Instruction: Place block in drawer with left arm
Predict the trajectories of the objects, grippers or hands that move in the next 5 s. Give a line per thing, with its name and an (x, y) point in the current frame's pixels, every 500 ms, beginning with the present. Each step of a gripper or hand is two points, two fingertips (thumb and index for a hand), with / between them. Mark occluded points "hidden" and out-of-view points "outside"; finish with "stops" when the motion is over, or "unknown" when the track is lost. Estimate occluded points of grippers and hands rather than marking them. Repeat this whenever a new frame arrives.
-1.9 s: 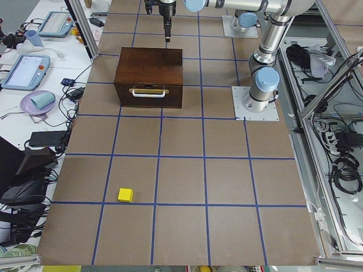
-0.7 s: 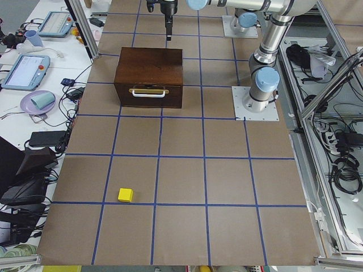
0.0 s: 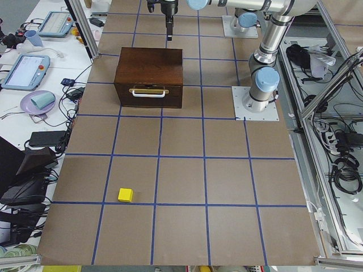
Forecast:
robot's left gripper: (169, 41)/(169, 30) (167, 44)/(166, 33) (160, 58)/(160, 46) (151, 79)/(152, 66) (146, 98)/(149, 82) (147, 104)/(149, 88) (148, 105)/(149, 89) (149, 108)/(149, 92) (150, 110)/(150, 94) stops

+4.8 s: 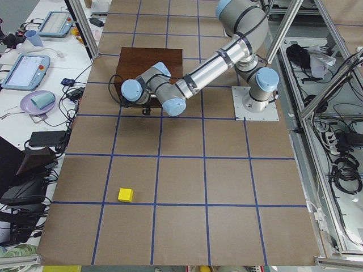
wooden drawer with white handle: (149, 86) (149, 88) (149, 89) (149, 91) (148, 93) (148, 96) (148, 98) stops
robot's left gripper: (150, 110)/(149, 95) (149, 109)/(149, 98) (149, 112)/(149, 101) (149, 115)/(150, 105) (149, 119)/(149, 108) (149, 123)/(150, 112) (150, 126)/(151, 116) (150, 127)/(151, 117) (149, 127)/(150, 116) (147, 127)/(148, 116) (136, 140)/(137, 125)

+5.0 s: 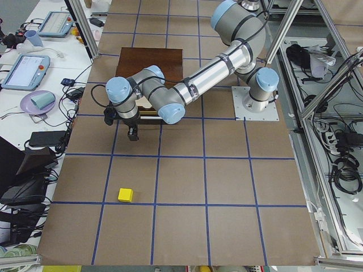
yellow block: (125, 195) (125, 195) (125, 195) (125, 195) (125, 195) (125, 195) (125, 195) (125, 195) (126, 195) (127, 192) (132, 181)
light blue cup: hidden hidden hidden hidden hidden hidden (351, 5) (361, 10) hidden hidden hidden
human hand: outside outside outside outside outside outside (349, 4)/(345, 8) (360, 7)/(357, 12) outside (358, 3)/(353, 6) (350, 14)/(346, 19)
robot's left gripper: (137, 139)/(138, 124) (125, 158)/(127, 141) (121, 179)/(124, 161) (119, 192)/(124, 174) (117, 201)/(123, 183) (118, 204)/(124, 186) (119, 204)/(125, 186) (121, 201)/(125, 189) (121, 200)/(125, 190) (121, 198)/(124, 188) (124, 189)/(127, 178)

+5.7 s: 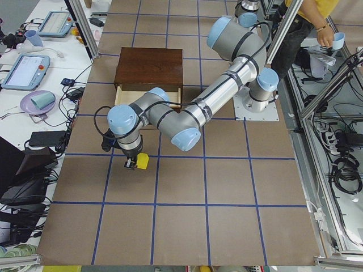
yellow block: (141, 161) (147, 141) (147, 121) (146, 100) (150, 95) (151, 96) (151, 97) stops
light blue cup: (337, 41) (345, 67) hidden hidden hidden hidden hidden hidden hidden hidden hidden
human hand: (333, 39)/(331, 46) (340, 67)/(336, 72) outside outside outside outside outside outside outside outside outside
robot's left gripper: (135, 167)/(139, 156) (142, 148)/(145, 137) (143, 124)/(145, 115) (142, 105)/(144, 96) (146, 100)/(147, 91) (147, 101)/(147, 92) (148, 103)/(149, 95) (149, 105)/(149, 96) (148, 106)/(148, 94) (147, 103)/(148, 88) (153, 89)/(154, 74)

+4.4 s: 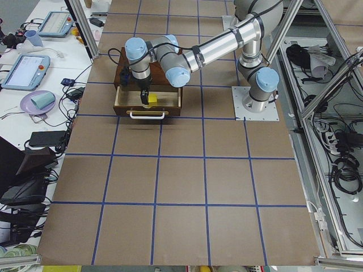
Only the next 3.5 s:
robot's left gripper: (147, 104)/(148, 90) (152, 91)/(152, 77) (162, 77)/(162, 62) (168, 70)/(168, 55) (171, 60)/(171, 47) (168, 48)/(170, 36) (167, 46)/(170, 34) (167, 45)/(169, 34)

